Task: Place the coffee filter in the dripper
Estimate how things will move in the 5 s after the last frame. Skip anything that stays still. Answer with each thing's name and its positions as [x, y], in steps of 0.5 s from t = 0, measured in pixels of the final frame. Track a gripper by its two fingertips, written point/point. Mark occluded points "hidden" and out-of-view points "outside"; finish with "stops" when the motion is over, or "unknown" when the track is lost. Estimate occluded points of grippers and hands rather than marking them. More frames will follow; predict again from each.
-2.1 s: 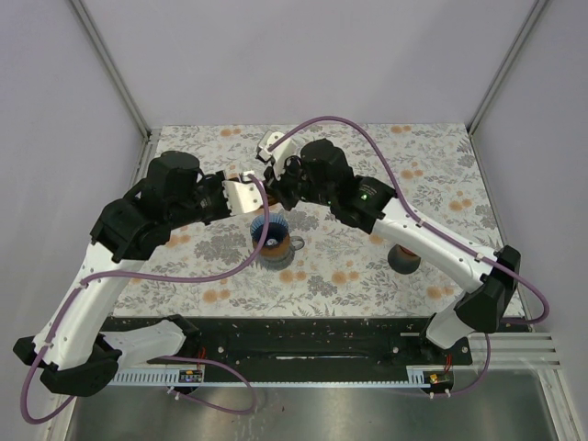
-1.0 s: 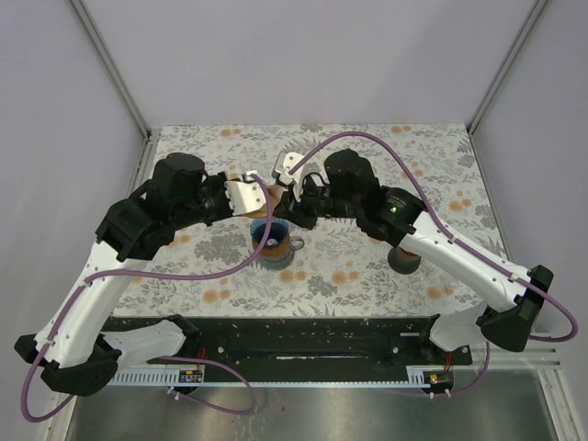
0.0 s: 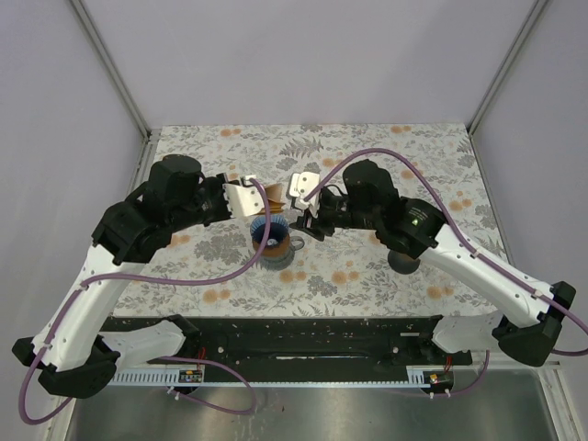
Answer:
brown paper coffee filter: [265, 196] [265, 195] [265, 195] [265, 195] [264, 195] [271, 185] [293, 156] [286, 164] [278, 176] [271, 189] [267, 203]
orange and black filter box: [252, 198] [252, 198] [252, 198] [252, 198] [249, 196] [237, 191] [208, 182] [216, 188] [221, 194] [221, 201] [221, 203]
robot's left gripper: [234, 193]/[234, 193] [233, 193]/[233, 193] [233, 193]/[233, 193] [233, 194]/[233, 194] [233, 194]/[233, 194] [227, 187]/[227, 187] [194, 163]/[194, 163] [202, 187]/[202, 187] [206, 187]/[209, 188] [198, 172]/[217, 180] [229, 165]/[241, 192]
robot's right gripper: [290, 224]/[293, 206] [282, 224]/[284, 206] [276, 224]/[278, 208] [272, 217]/[273, 207] [271, 212]/[271, 212] [293, 189]/[293, 189] [321, 160]/[321, 160] [308, 169]/[308, 169] [301, 176]/[301, 176] [296, 185]/[296, 185] [291, 202]/[291, 202]

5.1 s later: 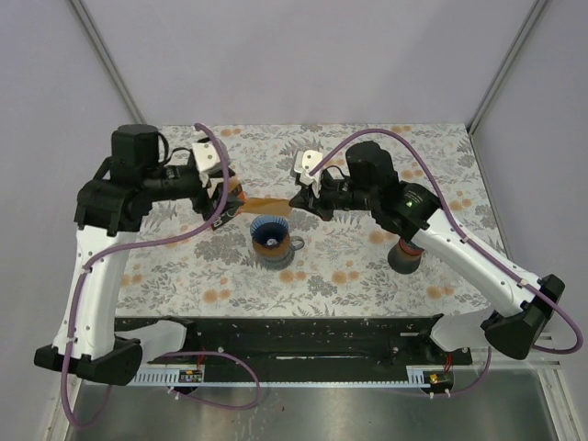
brown paper coffee filter: [266, 207] [262, 210] [260, 206] [256, 197] [257, 213] [260, 221] [262, 229] [264, 231] stops
robot's left gripper: [236, 174]/[245, 200] [246, 185]/[252, 203] [256, 204]/[256, 204] [247, 194]/[247, 194] [251, 210]/[251, 210] [253, 219]/[253, 219] [258, 225]/[258, 225] [252, 225]/[258, 226] [231, 216]/[250, 219] [226, 220]/[244, 220] [236, 231]/[251, 229]
robot's right gripper: [290, 203]/[290, 203] [288, 206]/[288, 206] [287, 211]/[288, 201] [272, 193]/[276, 182] [256, 200]/[256, 200] [269, 212]/[269, 212] [268, 230]/[268, 230] [268, 234]/[268, 234] [263, 230]/[263, 230] [267, 240]/[267, 240] [269, 244]/[269, 244]

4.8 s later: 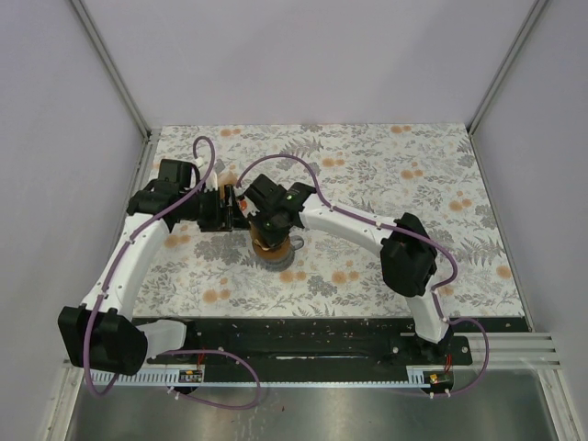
robot's left gripper: [233, 228]/[250, 226] [239, 235]/[253, 231] [244, 237]/[255, 233] [245, 233]/[254, 230] stops
robot's right gripper: [269, 244]/[269, 244] [268, 244]/[268, 244] [269, 242]/[269, 242] [264, 234]/[265, 233] [262, 227]/[267, 223] [264, 228]/[278, 213] [253, 250]/[262, 232] [256, 246]/[257, 243] [255, 248]/[258, 240] [248, 254]/[255, 234] [267, 210]/[284, 196]

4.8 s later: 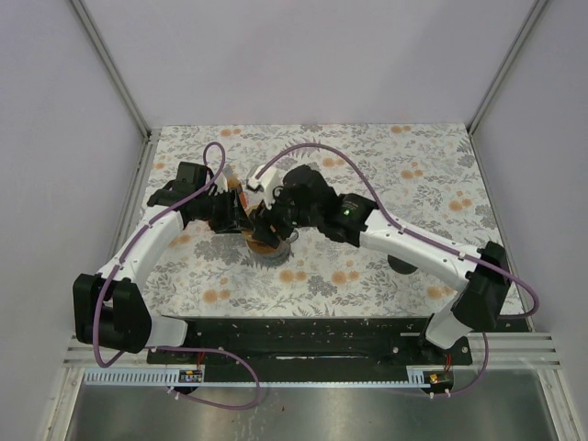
robot's left gripper: [245, 230]/[254, 228] [247, 230]/[255, 228] [249, 235]/[257, 233] [250, 233]/[258, 232] [250, 232]/[259, 231] [249, 231]/[260, 230] [243, 227]/[259, 227] [239, 220]/[254, 219] [242, 224]/[254, 224] [241, 224]/[255, 224] [239, 218]/[256, 219]
robot's right gripper: [253, 236]/[264, 217] [269, 216]/[288, 205] [271, 230]/[289, 220] [268, 234]/[285, 224] [269, 233]/[285, 224] [269, 233]/[285, 224] [271, 233]/[286, 224] [271, 233]/[286, 224] [271, 232]/[289, 221] [272, 223]/[292, 212] [273, 224]/[292, 212]

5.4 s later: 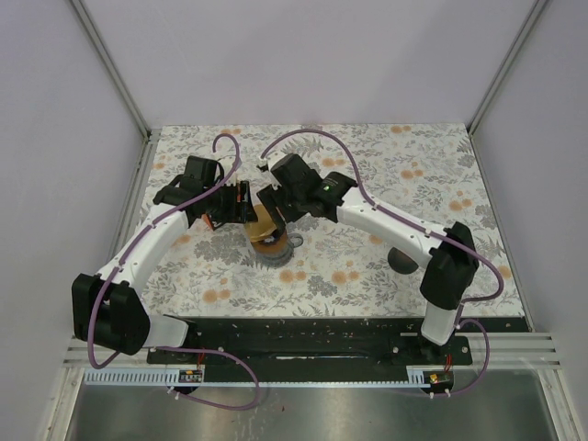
brown paper coffee filter: [262, 223] [261, 223] [262, 227] [265, 231] [266, 232] [267, 232] [269, 233] [271, 232] [286, 217] [302, 195] [312, 178]
blue dripper on glass server: [271, 240] [271, 240] [271, 240] [272, 241] [271, 242] [272, 242] [273, 242] [276, 241] [289, 227] [303, 207] [312, 191]
robot's left gripper: [239, 218]/[256, 219] [234, 212]/[254, 213] [225, 212]/[245, 210] [225, 223]/[244, 218] [220, 228]/[240, 222] [218, 228]/[238, 222] [220, 224]/[239, 218] [221, 221]/[240, 216] [230, 220]/[249, 217] [229, 218]/[248, 216] [233, 214]/[252, 213]
robot's right gripper: [274, 219]/[293, 206] [266, 207]/[266, 207] [267, 229]/[267, 229] [269, 241]/[269, 241] [266, 241]/[266, 241] [268, 240]/[268, 240] [275, 242]/[275, 242] [276, 243]/[276, 243] [288, 225]/[288, 225] [307, 205]/[307, 205] [314, 186]/[314, 186]

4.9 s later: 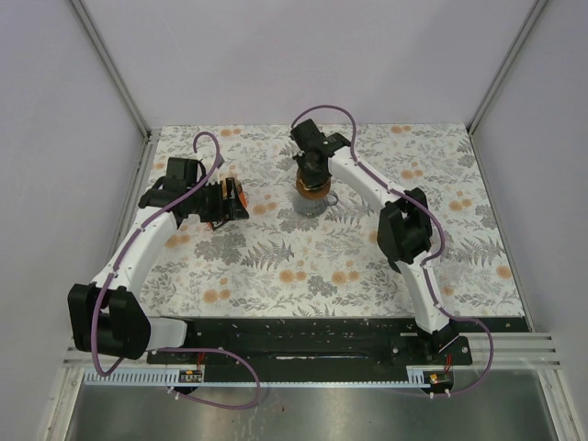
brown paper coffee filter: [312, 178] [313, 177] [314, 176] [315, 175] [317, 173] [318, 172] [318, 170] stops
robot's left gripper: [230, 217]/[248, 215] [257, 192]/[275, 190] [274, 181]/[292, 179] [276, 178]/[295, 176] [279, 178]/[298, 176] [284, 175]/[303, 174] [284, 176]/[303, 174] [283, 174]/[302, 174] [276, 167]/[301, 169] [268, 162]/[294, 170] [239, 175]/[262, 178]
robot's right gripper: [314, 187]/[314, 187] [315, 187]/[315, 187] [313, 187]/[317, 184] [310, 184]/[319, 179] [313, 182]/[321, 178] [318, 180]/[320, 179] [320, 177]/[320, 177] [327, 161]/[327, 161] [354, 155]/[379, 150] [407, 192]/[439, 198] [421, 225]/[444, 237]

